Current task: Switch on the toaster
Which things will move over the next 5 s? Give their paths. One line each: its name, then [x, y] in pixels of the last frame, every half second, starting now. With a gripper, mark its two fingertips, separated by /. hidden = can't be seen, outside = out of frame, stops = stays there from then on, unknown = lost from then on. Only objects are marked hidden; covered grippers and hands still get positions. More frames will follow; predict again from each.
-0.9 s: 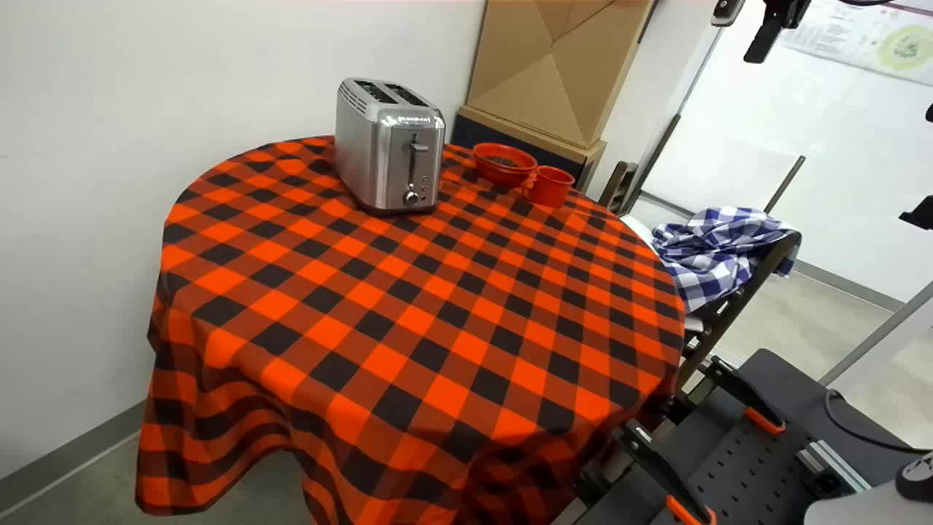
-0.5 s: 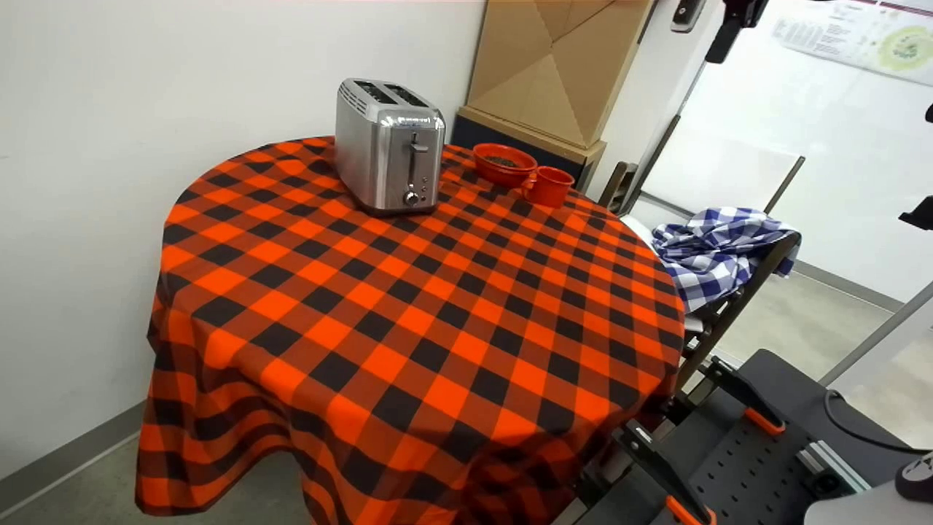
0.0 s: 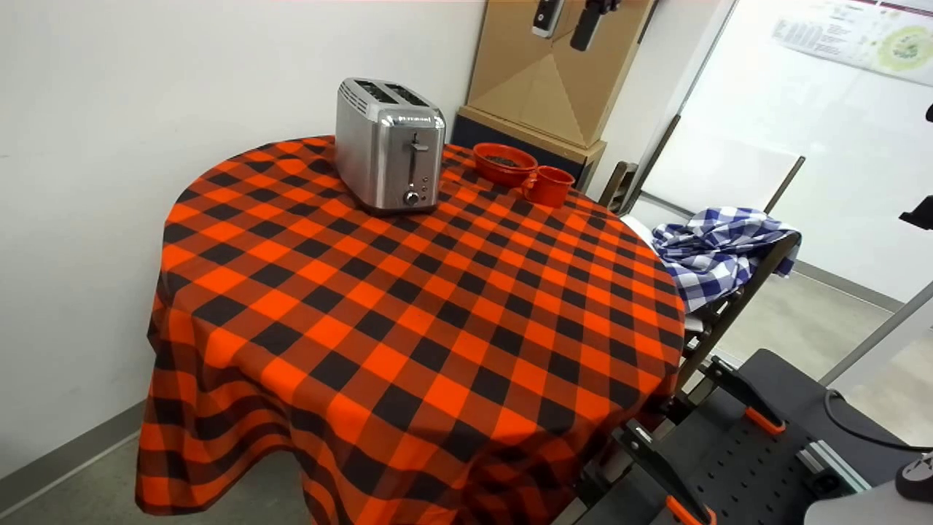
toaster lever: [420, 147] [420, 147] [420, 147] [420, 147] [420, 147] [418, 160] [417, 172] [415, 184] stops
gripper: [577, 49]/[541, 38] [500, 70]/[487, 70] [457, 102]/[456, 102] [436, 122]/[435, 122] [419, 138]/[419, 139] [416, 153]/[416, 153] [414, 174]/[413, 174] [415, 180]/[415, 180] [418, 180]/[415, 181] [441, 164]/[414, 165] [505, 130]/[460, 129]

